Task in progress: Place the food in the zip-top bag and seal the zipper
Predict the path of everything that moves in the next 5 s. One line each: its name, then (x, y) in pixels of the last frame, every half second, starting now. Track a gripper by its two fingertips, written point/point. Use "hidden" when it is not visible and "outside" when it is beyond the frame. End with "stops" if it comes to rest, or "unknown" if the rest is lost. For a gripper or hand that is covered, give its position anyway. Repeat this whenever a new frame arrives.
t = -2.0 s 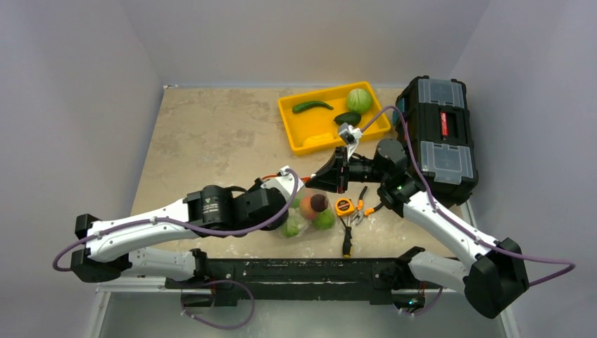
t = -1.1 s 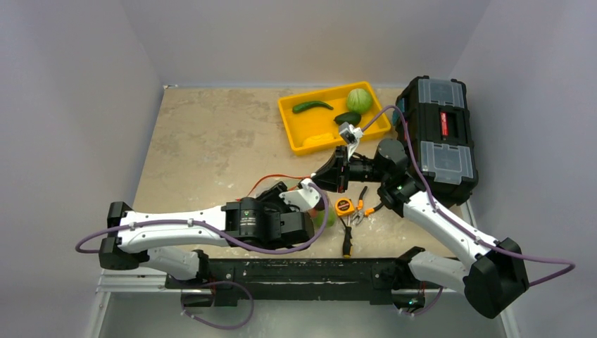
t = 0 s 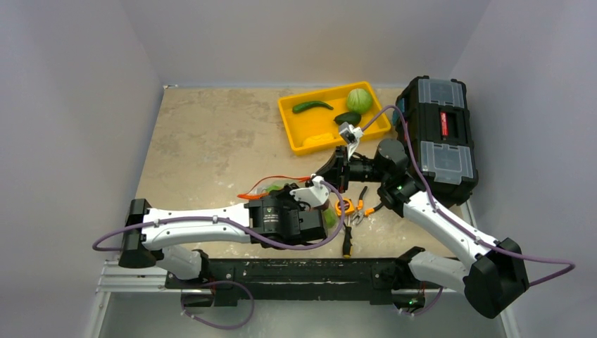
clear zip-top bag of food with orange zipper: (293, 208) (296, 213) (299, 219) (300, 224) (299, 222) (298, 221) (294, 222) (290, 222) (285, 222) stops
robot's left gripper: (273, 191)/(273, 192) (274, 204)/(275, 205) (285, 222)/(286, 223) (267, 204)/(275, 218) (273, 215)/(283, 232) (283, 197)/(294, 212) (282, 181)/(302, 203) (289, 194)/(294, 200) (282, 201)/(283, 202) stops
robot's right gripper: (306, 182)/(306, 181) (306, 190)/(306, 188) (306, 192)/(306, 191) (306, 192)/(305, 190) (305, 189)/(304, 188) (304, 188)/(304, 187) (303, 190)/(303, 189) (301, 193)/(300, 191) (300, 195)/(298, 188) stops

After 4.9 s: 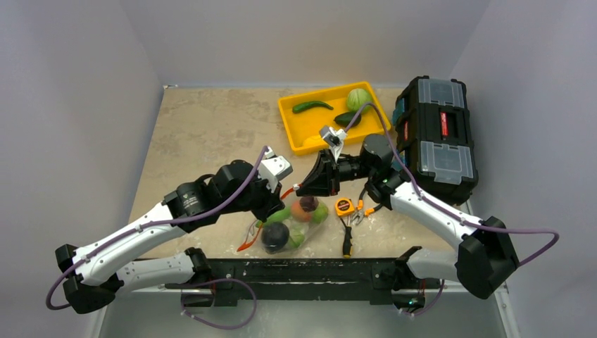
robot's left gripper: (283, 204)/(284, 205) (281, 192)/(294, 207) (295, 186)/(303, 195) (297, 189)/(299, 190) (297, 189)/(298, 191) (290, 195)/(292, 197) (290, 195)/(291, 197) (275, 191)/(287, 203) (278, 195)/(284, 200) (281, 198)/(281, 199) (281, 201)/(282, 201)
robot's right gripper: (296, 193)/(296, 191) (297, 196)/(296, 195) (296, 196)/(296, 195) (296, 194)/(296, 194) (300, 190)/(300, 190) (299, 197)/(299, 192) (294, 209)/(292, 202) (291, 202)/(291, 202) (291, 194)/(291, 194) stops

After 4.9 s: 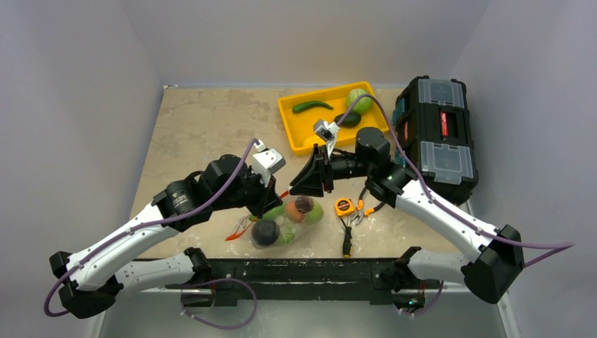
robot's right gripper: (290, 191)/(290, 185) (288, 194)/(288, 191) (287, 197)/(287, 196) (281, 205)/(281, 203) (285, 206)/(286, 195) (291, 199)/(292, 185) (291, 199)/(291, 194) (289, 198)/(289, 197) (291, 201)/(290, 190) (290, 197)/(290, 195) (282, 202)/(282, 199)

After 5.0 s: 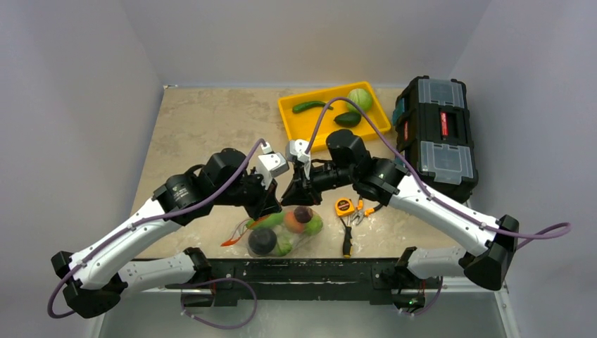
robot's left gripper: (281, 208)/(282, 209) (280, 207)/(281, 208) (281, 206)/(282, 207) (283, 207)/(283, 208) (284, 203)/(288, 211) (286, 203)/(288, 205) (284, 197)/(286, 199) (269, 201)/(271, 203) stops
robot's right gripper: (281, 202)/(281, 200) (285, 205)/(285, 195) (292, 205)/(290, 197) (288, 203)/(288, 201) (288, 200)/(288, 200) (289, 201)/(289, 200) (289, 193)/(289, 192) (297, 169)/(298, 169) (289, 204)/(285, 187) (274, 203)/(273, 201) (274, 204)/(273, 200)

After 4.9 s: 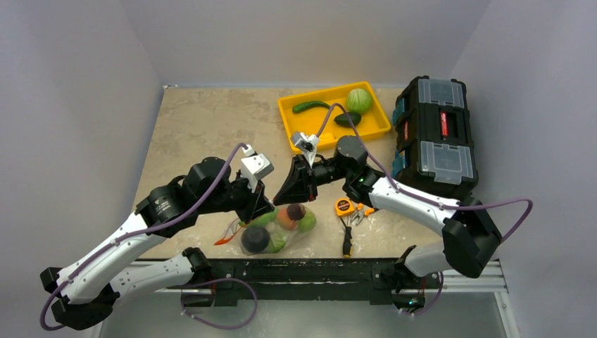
clear zip-top bag of food with orange zipper: (270, 227) (270, 227) (271, 226) (271, 225) (272, 225) (277, 213) (284, 204) (285, 198) (282, 199) (267, 197) (260, 194)
robot's left gripper: (272, 205)/(274, 207) (272, 206)/(274, 208) (272, 203)/(276, 210) (273, 197)/(278, 203) (275, 197)/(277, 199) (274, 193)/(276, 195) (259, 202)/(261, 203) (245, 214)/(247, 216) (230, 214)/(240, 221) (196, 192)/(219, 205) (187, 204)/(209, 216)
robot's right gripper: (274, 203)/(273, 201) (274, 202)/(274, 201) (278, 198)/(278, 198) (279, 196)/(279, 195) (278, 195)/(278, 194) (292, 175)/(293, 175) (302, 163)/(302, 163) (309, 155)/(309, 154) (300, 157)/(301, 156) (268, 158)/(268, 158) (246, 152)/(247, 152)

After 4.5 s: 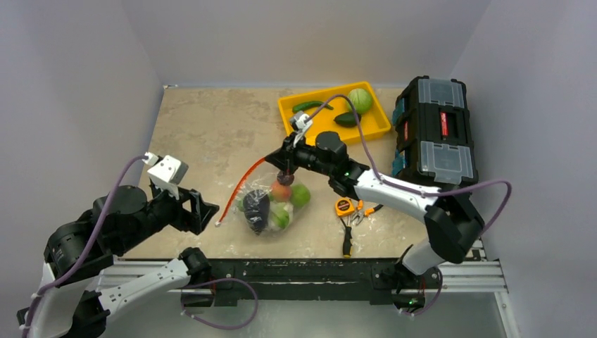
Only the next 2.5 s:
clear zip-top bag of food with orange zipper: (266, 197) (259, 194) (253, 190) stops
robot's left gripper: (195, 192)/(219, 205) (186, 204)/(209, 217) (175, 206)/(199, 216) (167, 203)/(192, 212) (148, 191)/(173, 197) (139, 184)/(166, 190)
robot's right gripper: (266, 157)/(267, 157) (246, 153)/(247, 153) (242, 159)/(252, 156) (279, 148)/(305, 135) (354, 149)/(386, 138) (389, 144)/(423, 139)

